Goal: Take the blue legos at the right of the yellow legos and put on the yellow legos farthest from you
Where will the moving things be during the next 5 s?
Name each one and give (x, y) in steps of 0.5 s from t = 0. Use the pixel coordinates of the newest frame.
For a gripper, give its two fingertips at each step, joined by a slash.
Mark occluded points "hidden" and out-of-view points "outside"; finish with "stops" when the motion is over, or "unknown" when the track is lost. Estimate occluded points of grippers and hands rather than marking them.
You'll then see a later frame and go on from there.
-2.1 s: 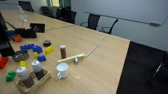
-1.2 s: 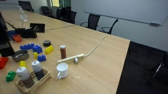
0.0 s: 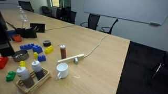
gripper: (10, 55)/(6, 42) (34, 45)/(24, 40) (40, 42)/(29, 38) (41, 41)/(30, 38) (45, 39)/(35, 37) (45, 39)/(35, 36) (42, 41)/(34, 38) (39, 46)/(33, 42) (39, 46)/(34, 42) (40, 52)/(39, 46) (40, 52)/(40, 46)

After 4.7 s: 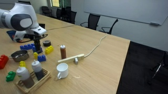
small blue lego block: (42, 58) (42, 58) (42, 58) (42, 58) (42, 58) (42, 58) (42, 58) (42, 58) (43, 53) (43, 48) (44, 45)
gripper: (40, 52)/(39, 46) (40, 54)/(39, 48) (41, 57)/(39, 51) (42, 58)/(39, 53) (44, 58)/(43, 52) (41, 60)/(41, 54) (41, 60)/(42, 56) (41, 59)/(42, 57) (44, 54)/(43, 52) (44, 47)/(43, 46) (45, 44)/(42, 43)

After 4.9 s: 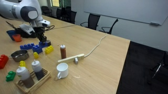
small blue lego block: (43, 44) (44, 45) (45, 45) (46, 46) (47, 46) (49, 45) (48, 45) (48, 46) (47, 48) (48, 48) (49, 48)
gripper: (44, 45)/(42, 43) (46, 44)/(43, 43) (47, 46)/(44, 45) (47, 46)/(44, 45) (49, 46)/(46, 45) (51, 45)/(48, 44) (49, 45)/(47, 44) (49, 46)/(47, 45) (48, 48)/(45, 47) (48, 48)/(46, 47) (51, 48)/(49, 47)

